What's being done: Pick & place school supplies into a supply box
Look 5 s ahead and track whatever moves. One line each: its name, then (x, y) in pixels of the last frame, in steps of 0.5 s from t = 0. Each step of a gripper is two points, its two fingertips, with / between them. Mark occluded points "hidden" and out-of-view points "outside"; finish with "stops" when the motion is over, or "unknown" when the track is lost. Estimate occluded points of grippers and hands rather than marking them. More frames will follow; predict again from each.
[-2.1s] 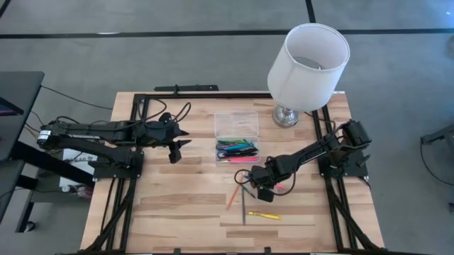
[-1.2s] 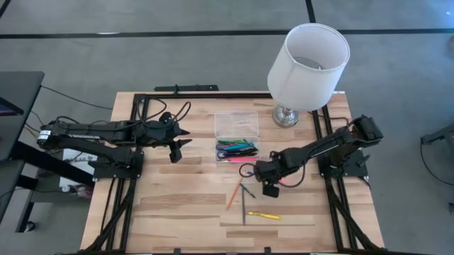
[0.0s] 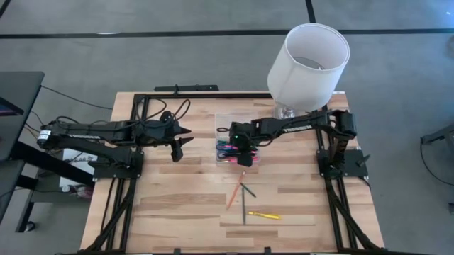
orange pencil: (236, 191) (236, 191) (236, 191) (236, 191) (236, 191) (235, 189) (233, 188) (231, 186) (225, 185) (219, 185) (220, 182)
green crayon: (248, 191) (249, 189) (250, 188) (250, 188) (250, 188) (251, 188) (252, 187) (254, 192) (256, 203) (256, 208) (255, 210)
robot's left gripper: (192, 131)/(194, 137) (192, 131)/(194, 137) (202, 147)/(204, 152) (225, 168)/(227, 173) (237, 181)/(240, 186) (237, 182)/(240, 187) (231, 181)/(234, 186) (226, 190)/(227, 190) (223, 191)/(223, 192) (218, 184)/(218, 186) (219, 186)/(219, 186)
robot's right gripper: (239, 149)/(239, 149) (240, 152)/(241, 147) (252, 148)/(254, 142) (270, 157)/(272, 152) (279, 168)/(280, 163) (282, 172)/(283, 167) stops

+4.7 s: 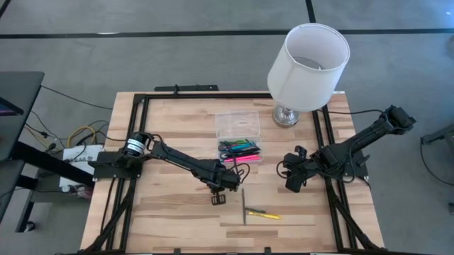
orange pencil: (216, 185) (223, 179) (224, 171) (222, 168) (222, 168) (222, 168) (222, 168) (222, 168) (223, 171) (223, 176) (223, 177)
robot's left gripper: (217, 185)/(217, 186) (224, 185)/(224, 185) (233, 168)/(233, 168) (218, 172)/(218, 172) (215, 172)/(215, 172) (214, 170)/(214, 173) (214, 163)/(214, 169) (212, 165)/(212, 171) (212, 177)/(212, 181) (220, 178)/(221, 183) (227, 171)/(228, 175)

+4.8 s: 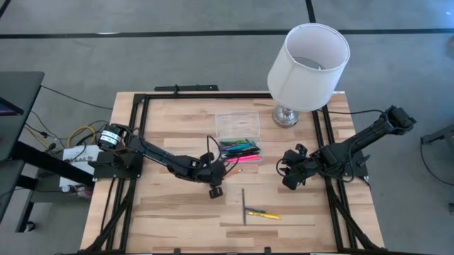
orange pencil: (223, 177) (223, 178) (223, 178) (221, 179) (216, 183) (215, 184) (215, 184) (216, 180) (217, 175) (219, 170) (220, 168)
robot's left gripper: (223, 174)/(224, 178) (233, 170)/(234, 175) (227, 174)/(228, 178) (221, 181)/(221, 182) (215, 186)/(215, 188) (213, 187)/(213, 189) (213, 187)/(213, 187) (223, 185)/(223, 185) (227, 173)/(227, 173) (208, 167)/(208, 169) (211, 164)/(210, 170)

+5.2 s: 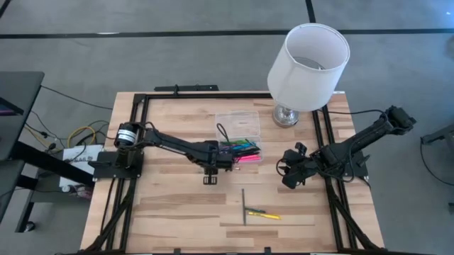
orange pencil: (220, 167) (220, 167) (223, 170) (225, 174) (227, 178) (227, 181) stops
robot's left gripper: (214, 162)/(214, 167) (212, 163)/(211, 168) (214, 168)/(214, 174) (223, 177)/(223, 183) (230, 177)/(230, 183) (230, 179)/(231, 184) (231, 182)/(231, 183) (230, 188)/(230, 189) (229, 195)/(229, 197) (227, 196)/(227, 197) (229, 193)/(229, 193)

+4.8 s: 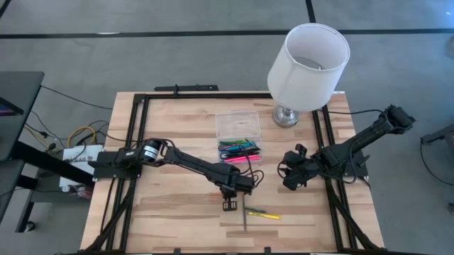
orange pencil: (228, 185) (228, 184) (228, 184) (228, 183) (228, 183) (228, 183) (231, 188) (233, 180) (231, 174) stops
robot's left gripper: (227, 195)/(227, 195) (231, 187)/(231, 187) (233, 183)/(233, 183) (241, 179)/(241, 183) (243, 182)/(243, 188) (241, 187)/(241, 188) (246, 190)/(246, 190) (253, 181)/(253, 181) (232, 171)/(232, 172) (225, 169)/(226, 175) (227, 169)/(228, 176)

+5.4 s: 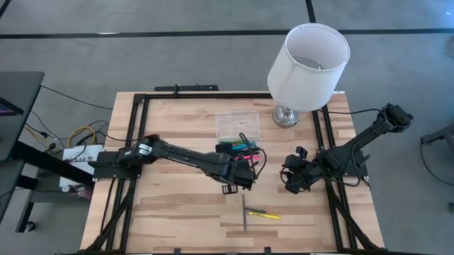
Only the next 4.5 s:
orange pencil: (231, 171) (231, 171) (231, 171) (231, 171) (231, 171) (232, 173) (236, 184) (240, 188) (240, 183) (242, 182)
robot's left gripper: (230, 162)/(231, 170) (234, 166)/(234, 174) (229, 167)/(230, 175) (217, 167)/(218, 174) (217, 173)/(219, 180) (219, 181)/(221, 188) (219, 191)/(219, 193) (217, 192)/(217, 192) (224, 186)/(224, 186) (232, 185)/(232, 186)

